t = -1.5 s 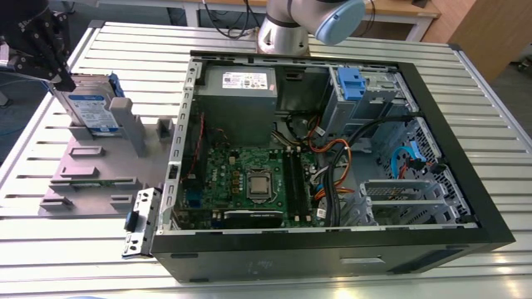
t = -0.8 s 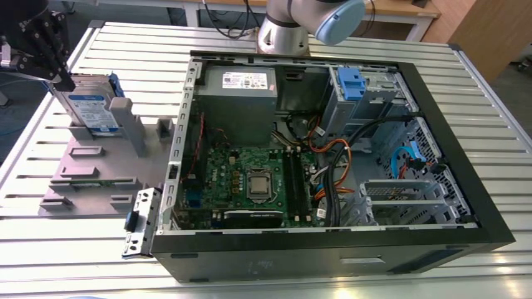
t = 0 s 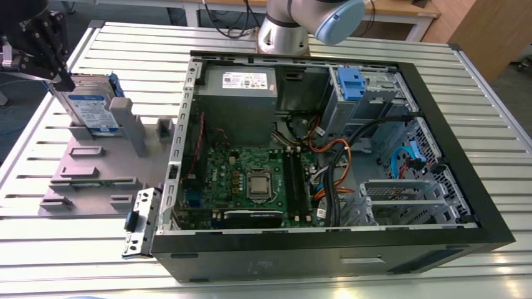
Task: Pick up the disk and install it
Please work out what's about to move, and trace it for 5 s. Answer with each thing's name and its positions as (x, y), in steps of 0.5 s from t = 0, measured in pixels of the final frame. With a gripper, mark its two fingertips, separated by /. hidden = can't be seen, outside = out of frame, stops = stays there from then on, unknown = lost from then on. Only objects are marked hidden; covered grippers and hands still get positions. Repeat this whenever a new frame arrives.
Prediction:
gripper: (68, 89)/(68, 90) (68, 89)/(68, 90) (68, 89)/(68, 90) (68, 90)/(68, 90) (68, 90)/(68, 90) (68, 90)/(68, 90) (68, 90)/(68, 90) (70, 87)/(67, 93) (72, 82)/(64, 97) stops

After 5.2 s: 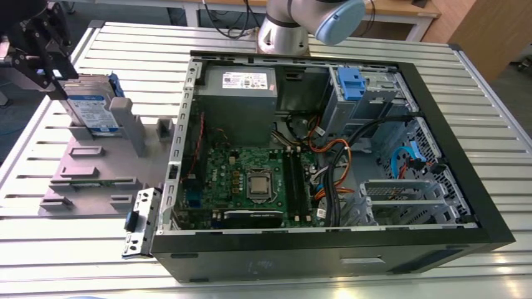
gripper: (72, 79)/(62, 99) (73, 78)/(62, 98) (73, 77)/(63, 96) (75, 76)/(64, 95) (75, 74)/(65, 93) (76, 74)/(65, 92) (76, 73)/(66, 91) (77, 72)/(66, 91) (78, 71)/(67, 89) stops

